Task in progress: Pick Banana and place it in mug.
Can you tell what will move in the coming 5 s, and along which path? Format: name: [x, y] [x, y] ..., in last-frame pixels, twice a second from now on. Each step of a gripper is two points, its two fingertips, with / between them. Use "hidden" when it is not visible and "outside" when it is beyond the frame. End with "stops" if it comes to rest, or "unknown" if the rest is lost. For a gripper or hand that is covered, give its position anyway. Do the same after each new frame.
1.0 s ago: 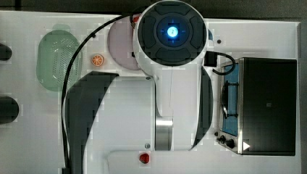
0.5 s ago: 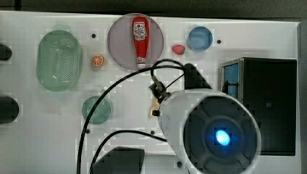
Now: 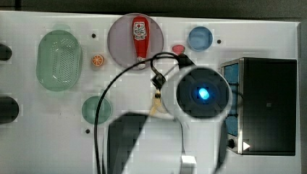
yellow peeled banana: [158, 105] [158, 105] hidden hidden hidden hidden hidden [103, 112] [83, 115] hidden hidden
gripper: [183, 109]/[162, 87] [177, 100]/[156, 90] [175, 101]/[154, 98] [173, 106]/[154, 103] [164, 106]/[154, 105] [169, 94]/[158, 93] [171, 87]/[157, 85] [131, 95]/[116, 92] [81, 116]/[68, 113] [91, 117]/[80, 113] [105, 111]/[88, 102]

